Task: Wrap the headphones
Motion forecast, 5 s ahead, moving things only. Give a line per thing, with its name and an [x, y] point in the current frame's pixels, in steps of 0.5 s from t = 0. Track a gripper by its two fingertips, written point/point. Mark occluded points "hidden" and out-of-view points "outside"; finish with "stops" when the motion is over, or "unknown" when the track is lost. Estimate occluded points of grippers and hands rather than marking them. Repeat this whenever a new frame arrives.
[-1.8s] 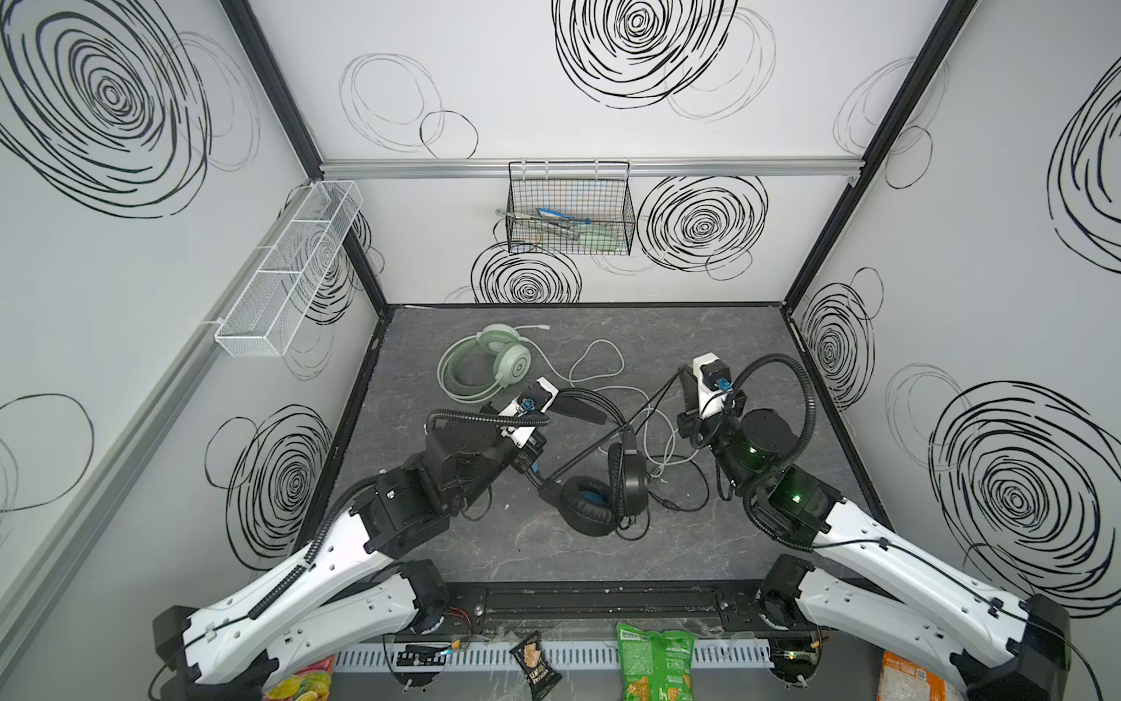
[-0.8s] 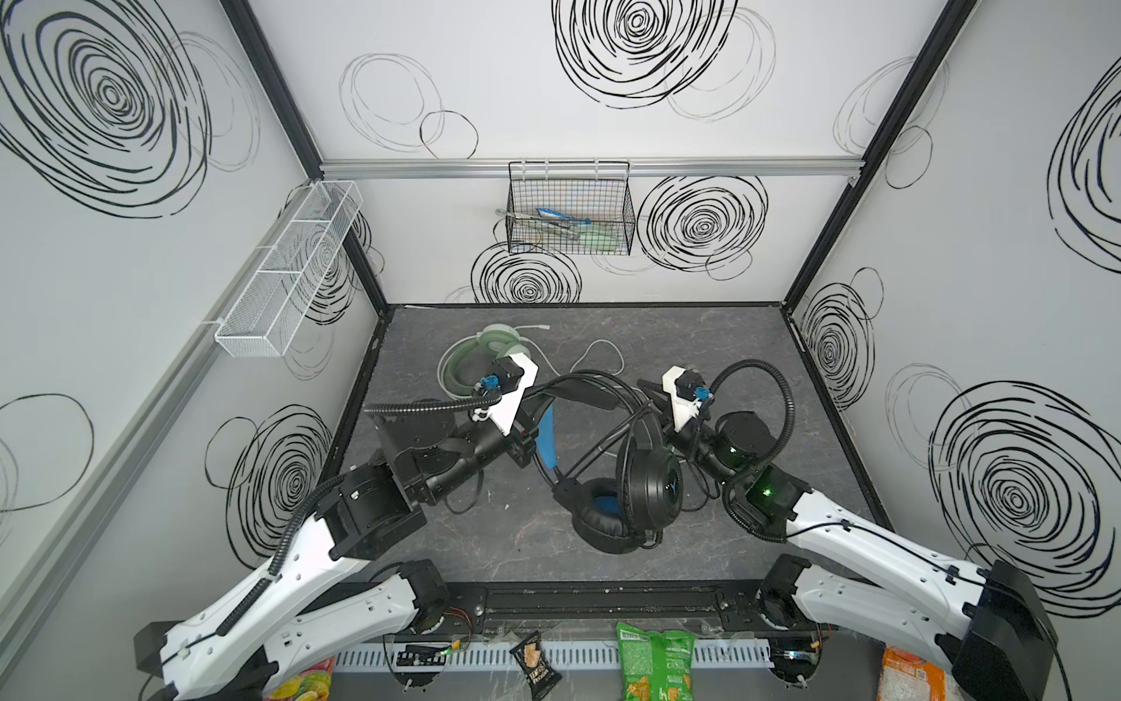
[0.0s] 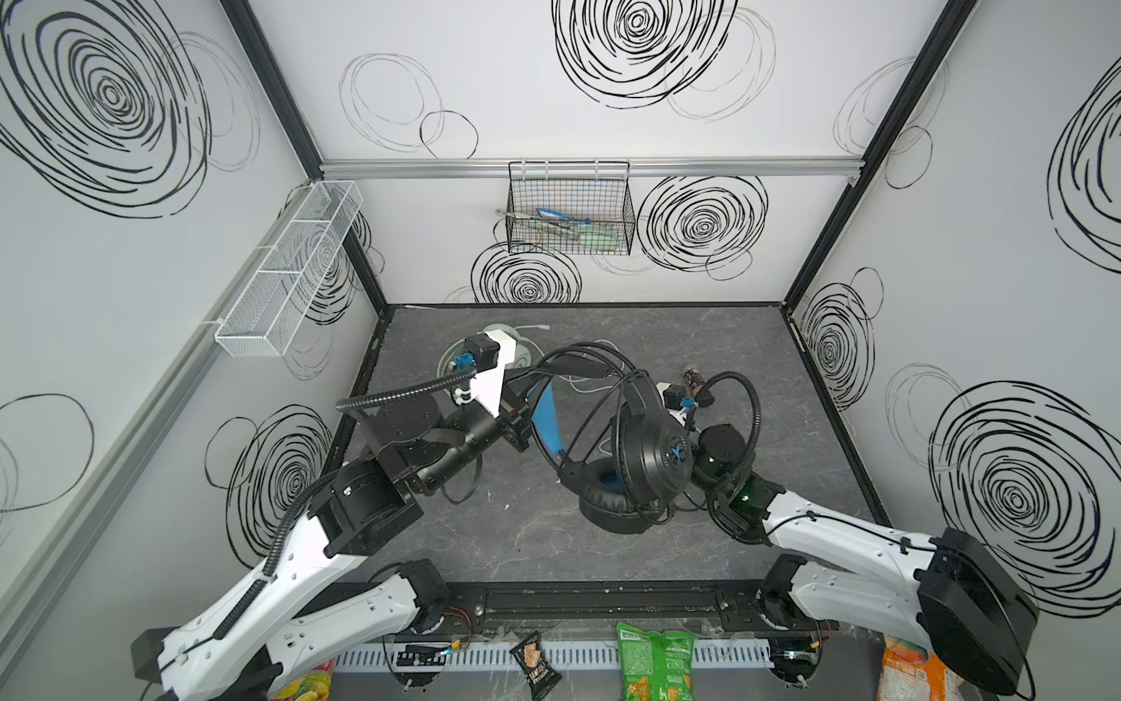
black headphones with cable: [618, 445] [604, 402] [588, 368] [565, 337] [556, 329] [552, 328] [552, 354] [564, 384] [575, 435] [585, 460] [583, 475]
white headphone cable: [631, 407] [624, 407] [618, 409] [614, 413] [612, 418] [610, 424] [606, 424] [606, 424] [606, 424] [614, 416] [617, 410]
robot's left gripper: [550, 367]/[553, 369] [530, 346]/[532, 347] [515, 328]/[517, 329] [487, 322]/[489, 322] [482, 321]/[484, 321] [470, 329]/[472, 328] [468, 341]/[470, 341] [495, 353]/[497, 353] [527, 380]/[529, 381] [543, 398]/[545, 399] [541, 405]/[543, 407]
robot's right gripper: [612, 418]/[623, 408] [607, 425]/[614, 419] [599, 434]/[605, 429] [597, 440]/[597, 440] [571, 468]/[572, 467] [531, 500]/[532, 499] [556, 466]/[556, 465] [584, 425]/[585, 424] [615, 406]/[616, 405] [626, 404]/[629, 400] [651, 394]/[657, 390]

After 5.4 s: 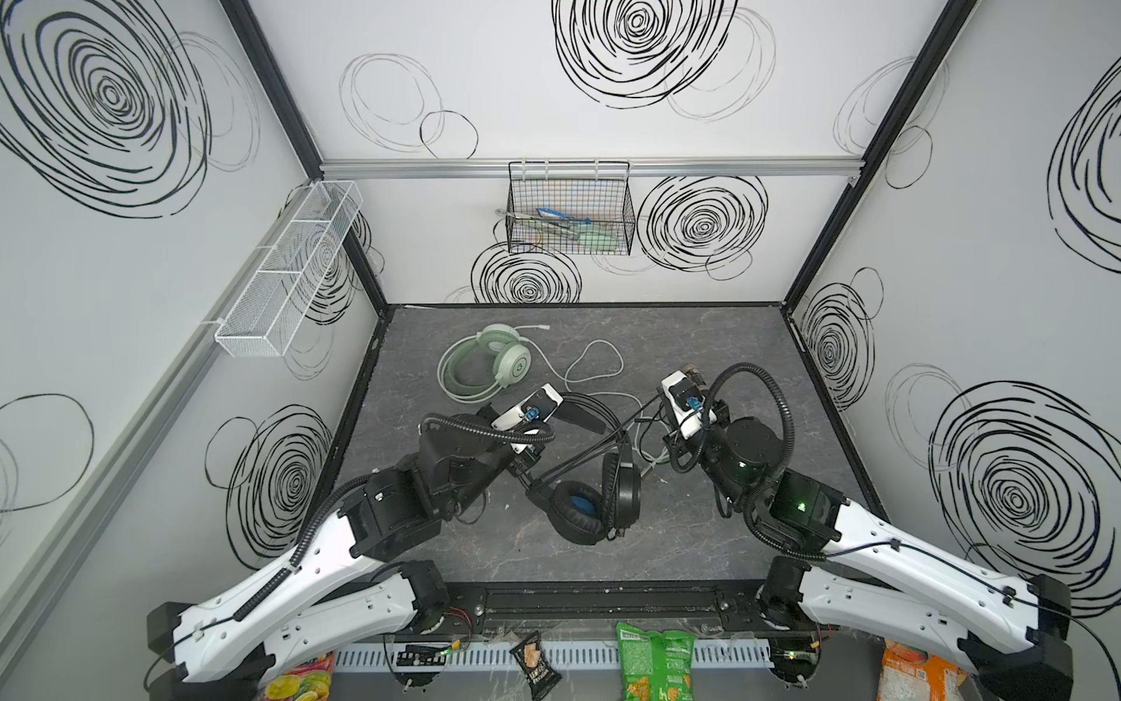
black headphones with cable: [585, 477] [595, 478] [601, 466] [602, 439] [593, 408] [589, 396] [587, 388] [586, 382] [584, 377] [582, 372] [591, 365]
robot's left gripper: [543, 403]/[544, 405] [543, 394]/[545, 396] [549, 381]/[551, 383] [536, 360]/[538, 361] [511, 343]/[514, 345] [495, 322]/[498, 323] [503, 322]/[506, 323] [504, 324]/[507, 325] [503, 325]/[506, 326] [497, 323]/[500, 324] [513, 319]/[516, 320]
robot's right gripper: [660, 387]/[666, 383] [653, 397]/[660, 393] [640, 425]/[653, 416] [666, 420]/[673, 417] [702, 424]/[709, 425] [693, 421]/[716, 424] [666, 403]/[706, 388] [620, 437]/[648, 405] [604, 422]/[620, 404] [609, 444]/[610, 443] [580, 457]/[581, 456]

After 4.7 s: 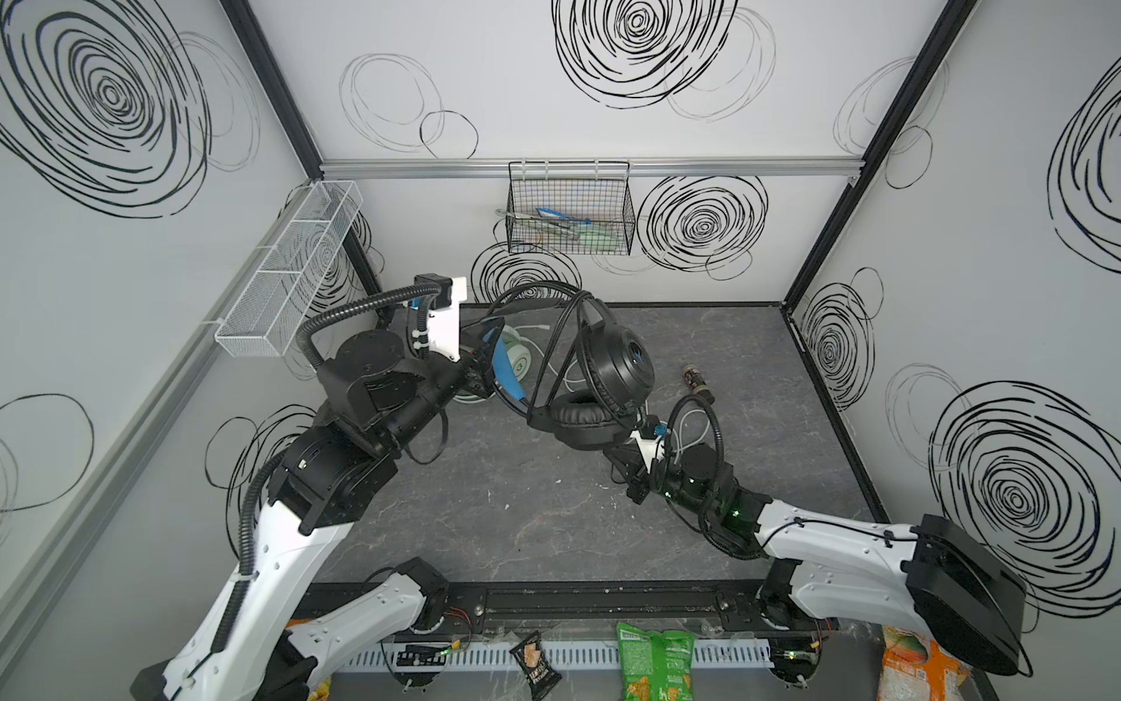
black headphones with cable: [582, 370] [591, 358] [579, 337] [571, 336] [570, 360] [572, 384] [577, 403] [577, 400] [572, 390] [569, 407] [579, 427]
robot's left gripper: [500, 320]/[503, 321] [515, 315]/[518, 315] [503, 311]/[505, 310] [488, 320]/[490, 320] [480, 332]/[483, 332] [496, 346]/[499, 347] [528, 360]/[530, 361] [528, 355]/[530, 356] [516, 346]/[518, 347] [528, 361]/[529, 362] [528, 369]/[530, 370]
robot's right gripper: [604, 450]/[605, 449] [564, 460]/[565, 459] [537, 473]/[538, 472] [524, 494]/[524, 493] [542, 472]/[542, 471] [572, 433]/[573, 432] [607, 416]/[607, 414] [618, 406]/[620, 404] [617, 409]/[620, 407] [644, 375]/[650, 370] [672, 345]/[682, 339]

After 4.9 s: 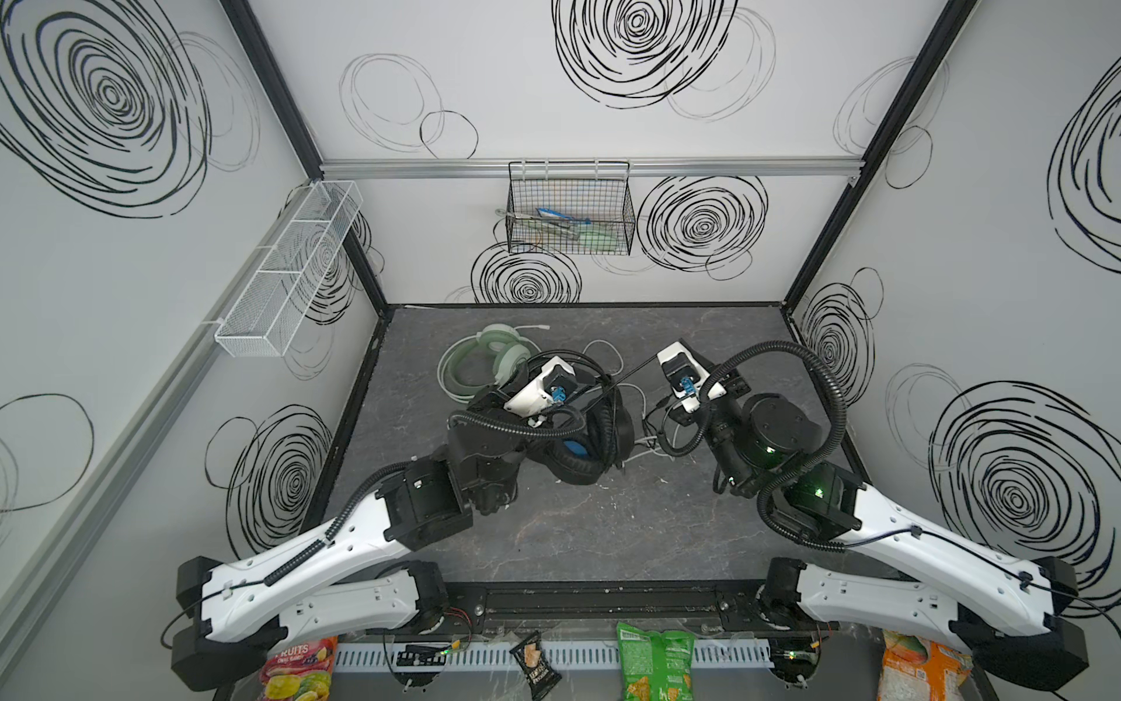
black headphones with cable: [578, 424] [586, 437] [593, 449] [603, 460] [620, 459] [627, 447] [620, 423] [610, 402] [595, 382] [586, 368] [591, 360]
white headphone cable: [634, 410] [634, 409] [634, 408] [634, 407] [635, 416] [639, 440] stops
robot's left gripper: [525, 365]/[527, 367] [539, 380]/[541, 382] [533, 378]/[536, 380] [543, 376]/[545, 378] [558, 374]/[560, 376] [558, 363]/[561, 365] [542, 345]/[545, 346] [535, 338]/[537, 339] [510, 333]/[512, 333] [513, 343]/[515, 343] [519, 344]/[521, 343]
robot's right gripper: [673, 346]/[682, 340] [672, 348]/[682, 342] [697, 351]/[708, 346] [671, 365]/[683, 358] [643, 394]/[655, 384] [618, 430]/[635, 415] [620, 440]/[628, 431] [622, 446]/[631, 436] [625, 446]/[634, 437] [624, 439]/[632, 433] [582, 454]/[589, 448]

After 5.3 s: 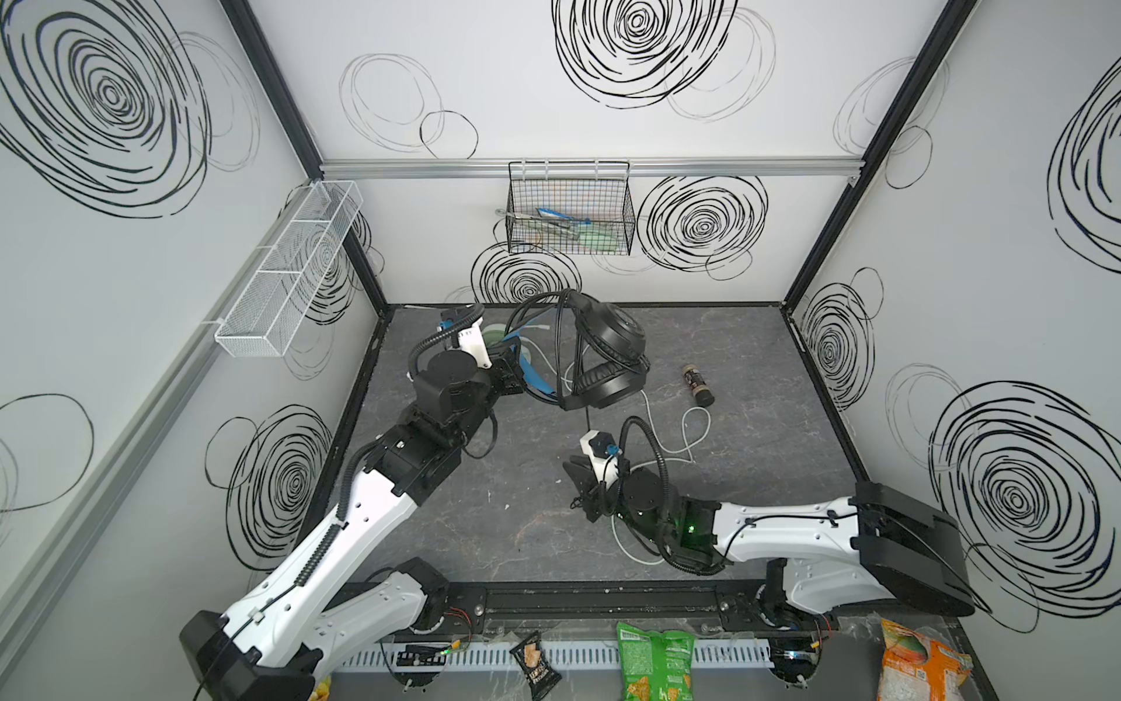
black headphones with cable: [589, 354] [589, 350] [581, 365] [576, 384] [582, 417] [593, 418] [594, 427] [598, 436] [601, 442] [598, 446] [593, 445]
robot's left gripper: [514, 340]/[516, 340] [520, 344]/[521, 344] [504, 349]/[506, 349] [497, 355]/[499, 356] [512, 378]/[514, 379] [525, 380]/[527, 380] [534, 389]/[536, 390] [540, 401]/[542, 402] [544, 418]/[546, 418] [543, 429]/[545, 429] [539, 426]/[541, 426]
robot's right gripper: [564, 466]/[570, 460] [546, 468]/[550, 464] [544, 477]/[546, 475] [546, 477]/[547, 475] [559, 482]/[560, 480] [575, 462]/[576, 461] [577, 468]/[578, 466] [589, 483]/[591, 481] [586, 489]/[591, 481] [589, 496]/[595, 487] [595, 495]/[605, 482]

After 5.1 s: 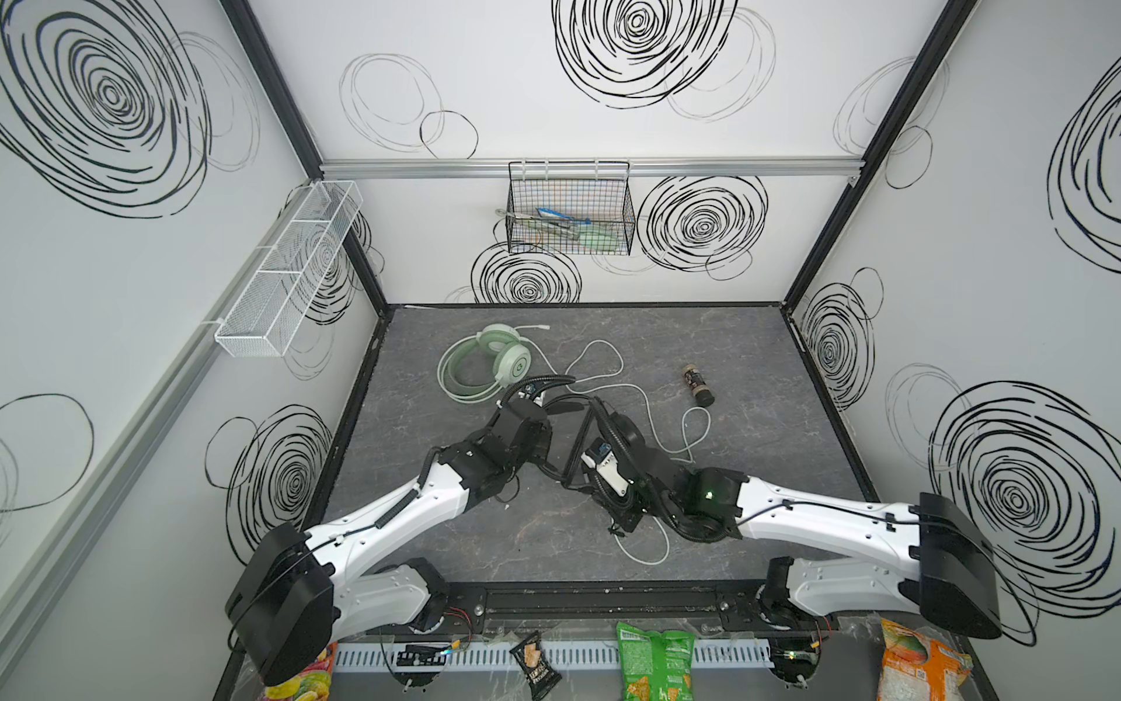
black headphones with cable: [592, 445] [599, 442] [596, 429] [600, 385] [604, 385] [610, 387] [617, 388] stops
robot's left gripper: [537, 425]/[539, 426] [538, 423]/[540, 424] [530, 401]/[532, 401] [524, 353]/[526, 353] [527, 353]/[529, 354] [537, 350]/[539, 350] stops
robot's right gripper: [597, 495]/[606, 482] [617, 499]/[627, 483] [610, 496]/[621, 479] [620, 481]/[638, 459] [619, 474]/[646, 447] [621, 485]/[646, 452] [619, 469]/[647, 439] [606, 469]/[615, 456] [596, 480]/[610, 459] [605, 468]/[631, 444] [604, 483]/[630, 454]

